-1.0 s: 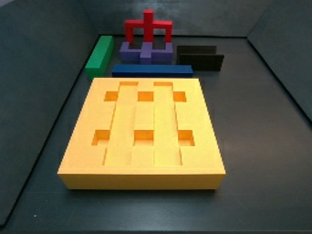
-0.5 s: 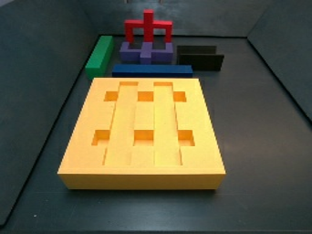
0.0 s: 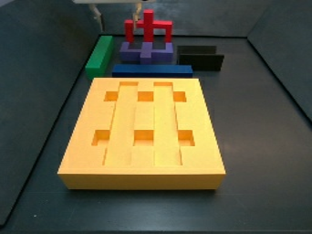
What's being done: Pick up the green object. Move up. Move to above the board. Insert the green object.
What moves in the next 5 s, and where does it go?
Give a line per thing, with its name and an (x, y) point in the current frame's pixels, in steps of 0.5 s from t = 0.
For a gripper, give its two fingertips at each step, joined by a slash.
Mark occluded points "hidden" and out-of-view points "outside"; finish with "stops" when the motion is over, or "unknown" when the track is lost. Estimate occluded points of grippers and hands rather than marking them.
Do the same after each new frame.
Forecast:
green rectangular bar: (100, 56) (100, 56) (100, 56) (100, 56) (100, 56) (100, 56) (100, 55) (100, 55) (100, 52) (98, 35) hidden
white robot gripper: (103, 32)/(135, 30) (83, 45)/(114, 44) (89, 49)/(119, 48) (87, 53)/(117, 53) (87, 59)/(116, 61) (87, 58)/(115, 60) (90, 58)/(112, 60) (92, 57)/(110, 59) (94, 53)/(108, 55) (91, 34)/(106, 36) outside

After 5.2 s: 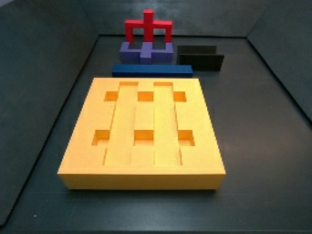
green rectangular bar: hidden hidden hidden (122, 1) (108, 26) (105, 69) (113, 95) (121, 108) (123, 115) (122, 117) (121, 120)
white robot gripper: outside outside outside outside (85, 43)/(116, 48) (92, 68)/(122, 72) (101, 92)/(130, 96) (109, 106)/(135, 109) (111, 113)/(137, 115) (110, 116)/(136, 118) (109, 118)/(135, 121)

